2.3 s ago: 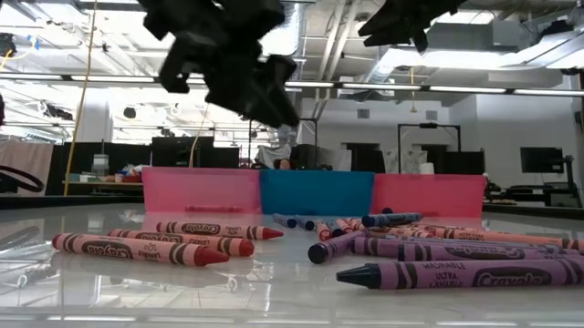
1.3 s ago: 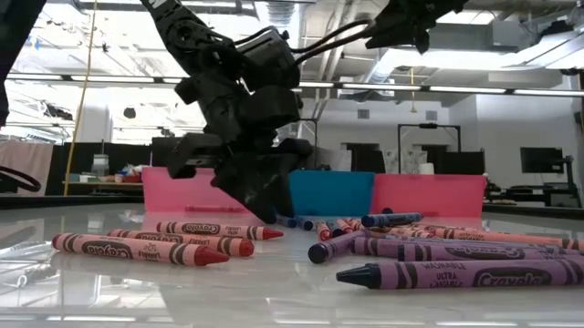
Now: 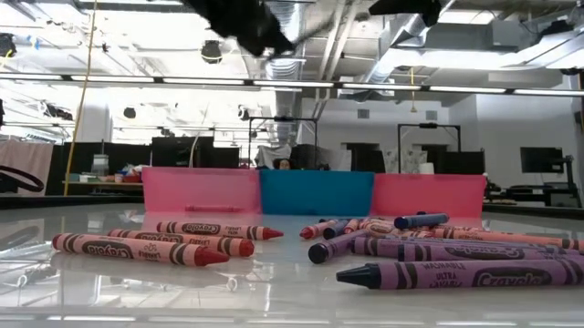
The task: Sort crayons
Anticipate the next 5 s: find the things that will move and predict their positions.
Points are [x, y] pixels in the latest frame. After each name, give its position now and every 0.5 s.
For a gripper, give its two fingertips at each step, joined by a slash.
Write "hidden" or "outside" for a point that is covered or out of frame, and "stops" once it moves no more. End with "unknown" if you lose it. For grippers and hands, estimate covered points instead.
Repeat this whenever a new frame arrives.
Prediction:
blue crayon: [310, 35] hidden hidden hidden hidden hidden hidden hidden [351, 56] [390, 129] [384, 168]
blue crayon: [422, 220] [452, 223] [489, 225] stops
blue crayon: [421, 217] [456, 222] [497, 227] [519, 229] [540, 231] stops
robot's left gripper: [291, 50]/[291, 50] outside outside outside outside outside outside [250, 19]/[253, 8] [240, 65]/[247, 54] [238, 73]/[244, 62] [234, 84]/[240, 74]
robot's right gripper: outside/[370, 7] outside outside outside outside outside outside outside [339, 45]/[340, 45] [377, 124]/[378, 124] [380, 168]/[380, 168]

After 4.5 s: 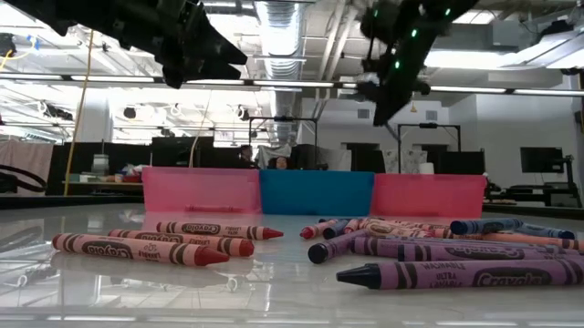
blue crayon: [390, 129] [384, 168] hidden hidden hidden hidden hidden hidden hidden hidden hidden
red crayon: [219, 231] [219, 231] [219, 231] [219, 231] [219, 231] [219, 231] [219, 231] [221, 230] [227, 215] [230, 116] [202, 24]
robot's left gripper: [238, 73]/[244, 62] [234, 84]/[240, 74] [232, 90]/[237, 81] [234, 88]/[235, 78] [218, 67]/[202, 50] [223, 116]/[200, 103] [225, 216]/[194, 218] [193, 251]/[176, 257] [186, 255]/[185, 256] [236, 122]/[236, 122] [207, 7]/[207, 7]
robot's right gripper: [377, 124]/[378, 124] [380, 168]/[380, 168] [380, 175]/[382, 174] [374, 171]/[376, 170] [360, 95]/[362, 95] [351, 70]/[353, 71] [348, 68]/[350, 69] [348, 68]/[350, 69] [348, 67]/[350, 69] [330, 34]/[332, 37] [317, 23]/[319, 26]

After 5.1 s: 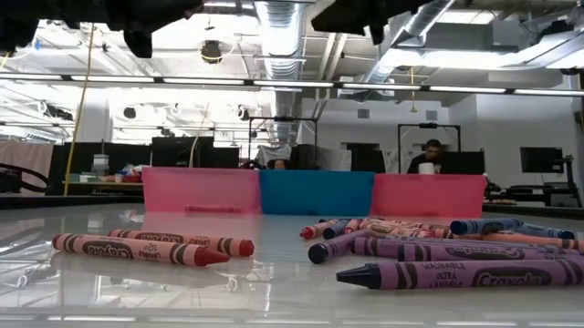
red crayon: [194, 10] [202, 3] [205, 4] [208, 5] [220, 11] [273, 36] [358, 113] [386, 161] [387, 168] hidden hidden
robot's left gripper: [200, 2]/[200, 2] outside outside outside outside [210, 37]/[213, 30] [205, 66]/[211, 57] [205, 68]/[211, 59] [204, 75]/[209, 66] [203, 63]/[193, 41] [190, 127]/[152, 114]
robot's right gripper: [312, 22]/[314, 25] [257, 23]/[260, 30] outside/[239, 2] outside outside [246, 10]/[246, 10] [353, 107]/[353, 107] [399, 166]/[399, 166] [399, 179]/[402, 174] [388, 109]/[394, 108] [388, 88]/[394, 88]

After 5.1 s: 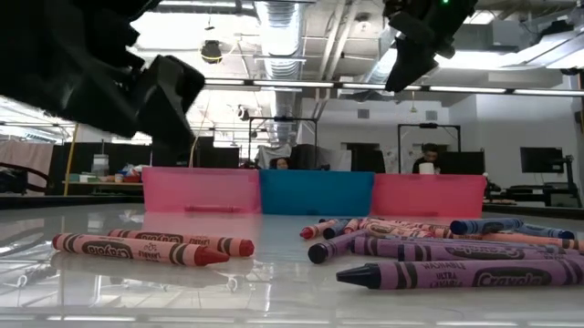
red crayon: [140, 250] [138, 249] [136, 249] [159, 244] [204, 237] [247, 234] [264, 234] [256, 234] [260, 235] [288, 236] [310, 216]
orange crayon: [181, 241] [178, 241] [176, 241] [193, 240] [229, 239] [286, 238] [299, 238] [299, 238] [299, 239] [314, 237] [339, 234]
pink crayon: [319, 229] [319, 229] [319, 229] [319, 229] [319, 229] [319, 229] [319, 229] [319, 229] [320, 229] [342, 228] [372, 226]
purple crayon: [338, 245] [338, 245] [338, 245] [338, 245] [338, 245] [338, 245] [338, 245] [338, 245] [339, 245] [369, 245] [411, 243]
robot's left gripper: [194, 144]/[149, 135] [188, 183]/[133, 179] [184, 234]/[122, 230] [188, 251]/[138, 251] [222, 248]/[196, 260] [235, 239]/[212, 252] [266, 214]/[243, 227] [268, 213]/[241, 223] [264, 240]/[232, 253] [243, 264]/[236, 267] [240, 253]/[238, 253]

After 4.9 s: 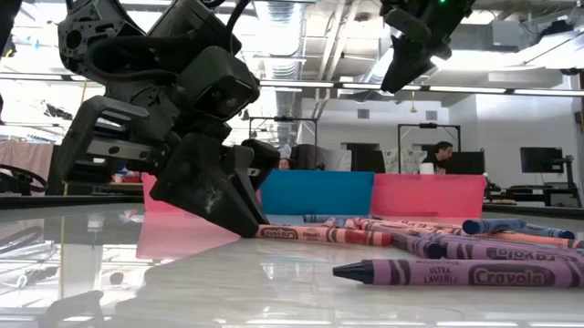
blue crayon: [334, 219] [329, 216] [325, 214] [323, 214] stops
red crayon: [310, 234] [307, 145] hidden hidden hidden hidden hidden hidden [341, 20] [388, 85] hidden
robot's left gripper: [240, 261]/[238, 262] [249, 192]/[249, 192] [269, 33]/[269, 32] outside outside outside outside outside [251, 27]/[253, 22] [245, 78]/[249, 71] [245, 83]/[248, 76]
robot's right gripper: [384, 88]/[389, 89] [370, 58]/[376, 61] outside/[384, 2] outside outside outside outside outside outside [395, 104]/[395, 104] [427, 158]/[428, 156]

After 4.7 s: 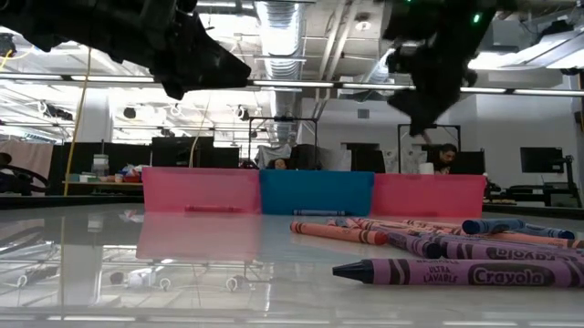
blue crayon: [321, 212] [321, 212] [321, 212] [321, 212] [321, 212] [321, 212] [318, 213] [311, 215] [303, 216] stops
robot's left gripper: [245, 80]/[249, 73] [244, 86]/[247, 79] [241, 96]/[243, 90] [239, 99]/[242, 93] [238, 101]/[241, 96] [236, 106]/[239, 102] [236, 107]/[239, 102] [236, 109]/[236, 104] [266, 113]/[262, 111] [297, 171]/[292, 176] [296, 197]/[291, 201]
robot's right gripper: [416, 131]/[416, 131] [417, 161]/[419, 158] [368, 138]/[371, 136] [349, 174]/[349, 174] [333, 183]/[333, 183] [331, 195]/[331, 195] [335, 212]/[335, 212] [315, 171]/[315, 171] outside outside outside

